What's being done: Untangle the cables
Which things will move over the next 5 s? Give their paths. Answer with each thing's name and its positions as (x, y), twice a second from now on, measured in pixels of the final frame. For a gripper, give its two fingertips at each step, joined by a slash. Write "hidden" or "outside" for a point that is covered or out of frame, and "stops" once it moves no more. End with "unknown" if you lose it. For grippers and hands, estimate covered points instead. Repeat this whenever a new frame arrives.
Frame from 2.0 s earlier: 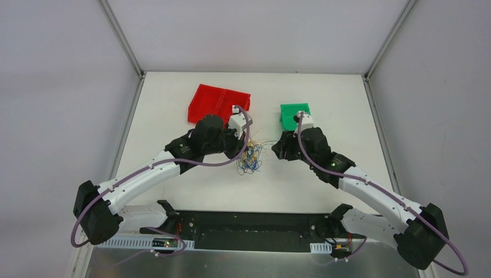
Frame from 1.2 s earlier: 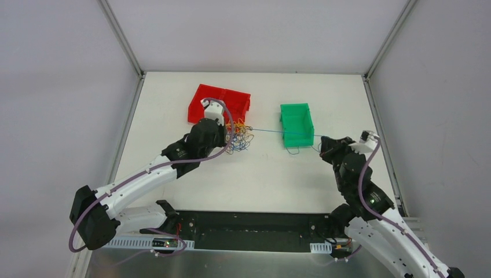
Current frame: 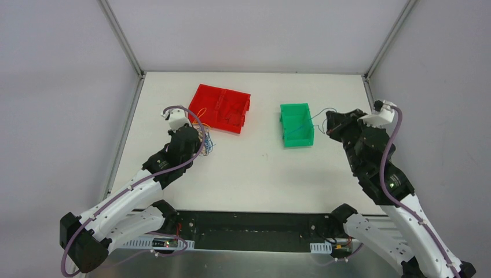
blue cable: (311, 123) (306, 112) (304, 115) (300, 123) (298, 125) (288, 123) (286, 122) (287, 122) hidden hidden (289, 120)
robot's right gripper: (328, 112)/(328, 112) (317, 92)/(317, 92) (325, 95)/(325, 95) (306, 108)/(306, 108) (312, 118)/(312, 118) (297, 122)/(297, 122) (296, 127)/(297, 127) (298, 112)/(305, 116) (272, 109)/(290, 109) (272, 117)/(282, 111) (270, 114)/(278, 108)

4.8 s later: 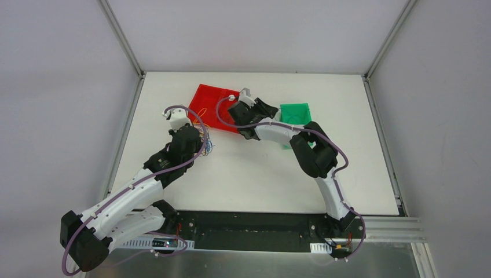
blue cable: (289, 120) (289, 120) (289, 120) (292, 122) (296, 127) (297, 127) hidden hidden (297, 127) stops
yellow cable: (201, 127) (201, 127) (201, 127) (201, 127) (201, 127) (207, 129) (229, 136) (248, 146) (251, 151) (256, 160) (264, 160)
yellow cable: (202, 138) (202, 138) (202, 138) (202, 138) (202, 138) (208, 140) (230, 144) (247, 152) (249, 157) (255, 165) (266, 166)
blue cable: (205, 144) (205, 144) (205, 144) (205, 144) (205, 144) (211, 146) (231, 151) (245, 158) (248, 163) (255, 171) (260, 166)
black cable: (203, 143) (203, 143) (203, 143) (203, 143) (203, 143) (209, 144) (230, 148) (246, 155) (248, 161) (255, 168) (263, 164)
orange cable: (203, 141) (203, 141) (203, 141) (203, 141) (203, 141) (209, 142) (229, 146) (247, 153) (248, 158) (255, 167) (267, 169)
robot's left gripper: (193, 130)/(194, 130) (193, 130)/(194, 130) (193, 130)/(194, 130) (193, 130)/(194, 130) (193, 130)/(194, 130) (196, 130)/(196, 130) (221, 132)/(221, 132) (244, 140)/(244, 140) (248, 144)/(248, 145) (256, 152)/(256, 152) (254, 147)/(262, 159)
robot's right gripper: (274, 111)/(277, 108) (270, 118)/(275, 112) (277, 115)/(277, 115) (282, 109)/(282, 109) (295, 123)/(295, 123) (292, 123)/(298, 125) (277, 118)/(292, 120) (262, 147)/(272, 144) (258, 153)/(267, 148) (262, 149)/(267, 145) (265, 146)/(265, 146)

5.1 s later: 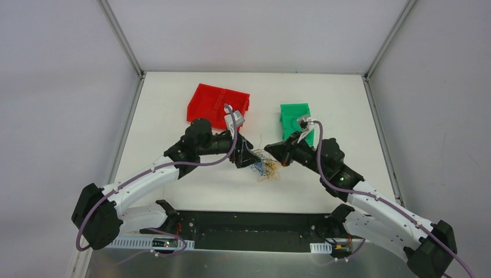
yellow cable: (265, 161) (258, 158) (251, 155) (246, 151) (232, 141) (215, 139) (223, 147) (232, 151) (237, 137) (240, 126) (227, 113)
yellow cable: (268, 168) (261, 167) (254, 166) (252, 164) (258, 158) (270, 155) (259, 168) (245, 167) (248, 167) (250, 162) (254, 156)
blue cable: (261, 167) (254, 166) (247, 164) (246, 162) (254, 151) (265, 151) (251, 168) (240, 184) stops
black cable: (265, 165) (258, 164) (251, 164) (249, 162) (256, 157) (268, 158) (258, 172) (247, 174) (249, 173) (251, 171) (254, 168)
orange cable: (269, 170) (262, 169) (255, 168) (253, 167) (259, 161) (270, 157) (258, 170) (242, 170) (244, 170) (247, 169) (249, 167)
robot's left gripper: (255, 146)/(262, 158) (262, 154)/(262, 154) (249, 145)/(250, 146) (251, 146)/(251, 146) (210, 128)/(210, 128) (180, 131)/(181, 130) (209, 131)/(209, 131) (223, 136)/(223, 136) (226, 115)/(226, 115) (239, 114)/(239, 114) (226, 104)/(226, 104)
robot's right gripper: (265, 147)/(265, 147) (263, 148)/(263, 148) (258, 154)/(265, 148) (250, 160)/(251, 159) (275, 137)/(275, 137) (307, 133)/(307, 133) (254, 162)/(262, 157) (242, 170)/(253, 159) (237, 168)/(247, 155) (237, 160)/(250, 147) (240, 145)/(240, 145)

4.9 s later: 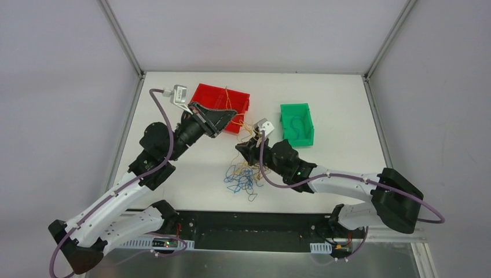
yellow cable: (240, 121) (187, 92) (189, 88) (198, 99) (203, 108) (206, 106) stops
yellow cable: (252, 157) (263, 152) (264, 154) (265, 154) (267, 154) (267, 154) (267, 154) (267, 154) (269, 153) (275, 150) (278, 149)
black cable: (252, 169) (261, 167) (263, 168) (264, 168) (265, 168) stops
orange cable: (249, 168) (252, 164) (255, 164) (255, 164) (256, 164) (256, 164) (256, 164) (256, 164) (258, 164) (261, 164) (263, 165)
robot's left gripper: (235, 109)/(235, 109) (177, 88)/(178, 88) (181, 83)/(181, 83) (182, 86)/(182, 86) (197, 99)/(198, 99) (209, 105)/(209, 105) (204, 114)/(207, 114) (200, 92)/(208, 92) (232, 118)/(247, 120) (247, 141)/(256, 149) (264, 152)/(265, 154)
robot's right gripper: (236, 145)/(236, 145) (267, 146)/(267, 146) (268, 149)/(268, 149) (268, 147)/(268, 147) (268, 148)/(268, 148) (269, 147)/(269, 147) (269, 147)/(269, 147) (269, 147)/(269, 147) (267, 146)/(267, 146) (271, 146)/(271, 146) (275, 143)/(275, 143)

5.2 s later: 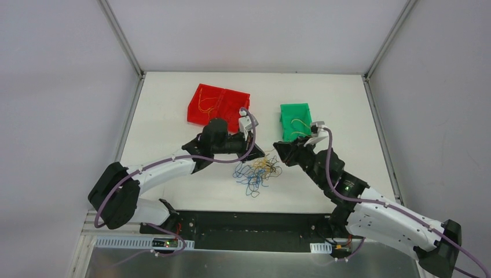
yellow cable: (279, 149) (253, 149) (240, 142) (217, 115) (225, 120) (244, 128) (252, 131) (245, 122) (234, 116) (217, 118) (191, 117)
blue cable: (250, 177) (246, 180) (236, 179) (226, 151) (231, 159) (245, 162) (246, 171) (259, 165) (277, 157) (288, 160) (215, 163)
black cable: (269, 168) (253, 171) (241, 170) (221, 140) (220, 148) (239, 152) (239, 159) (254, 149) (270, 139) (265, 146) (202, 153)
orange cable: (263, 165) (251, 166) (239, 164) (217, 132) (217, 143) (235, 149) (237, 156) (251, 146) (266, 136) (260, 142) (198, 150)
robot's left gripper: (266, 153)/(266, 153) (245, 139)/(245, 139) (235, 126)/(235, 126) (211, 79)/(211, 79) (220, 87)/(220, 88) (242, 103)/(242, 103) (248, 101)/(248, 101) (248, 99)/(248, 99) (181, 89)/(181, 89) (178, 102)/(178, 102) (163, 106)/(163, 106)
robot's right gripper: (274, 143)/(277, 143) (249, 160)/(264, 155) (235, 169)/(249, 162) (243, 163)/(254, 159) (244, 166)/(258, 156) (243, 169)/(257, 158) (250, 158)/(260, 153) (250, 158)/(250, 158) (285, 144)/(285, 144) (304, 145)/(304, 145) (295, 146)/(295, 146)

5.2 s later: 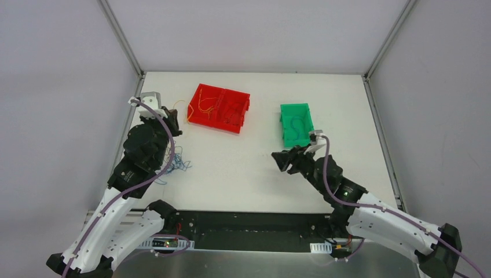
yellow cable: (183, 118) (218, 127) (262, 141) (276, 147) (293, 148) (301, 147) (301, 147) (320, 147) (329, 151) (331, 155) (330, 157)
blue cable: (173, 164) (186, 156) (229, 161) (242, 168) (251, 174) (255, 176) (259, 174) (260, 169) (265, 167) (256, 170) (254, 170)
black cable: (170, 155) (198, 155) (243, 160) (254, 173) (264, 173) (268, 171) (270, 168) (266, 158) (245, 147) (218, 144) (209, 142)
orange cable: (168, 153) (204, 154) (248, 160) (260, 173) (270, 174) (275, 172) (278, 170) (275, 160) (258, 159) (232, 171) (227, 176)
robot's left gripper: (175, 108)/(176, 108) (218, 105)/(218, 105) (262, 116)/(262, 117) (278, 125)/(278, 126) (251, 144)/(267, 152) (270, 160)/(276, 173) (278, 157)/(284, 166) (275, 154)/(275, 154) (222, 130)/(223, 130) (189, 130)/(189, 130) (182, 131)/(182, 131)
robot's right gripper: (273, 153)/(281, 152) (253, 164)/(266, 157) (252, 167)/(263, 156) (261, 161)/(261, 161) (277, 148)/(277, 148) (281, 148)/(281, 148) (278, 150)/(278, 150) (301, 143)/(301, 143) (340, 146)/(340, 146) (358, 150)/(358, 150) (364, 153)/(364, 153)

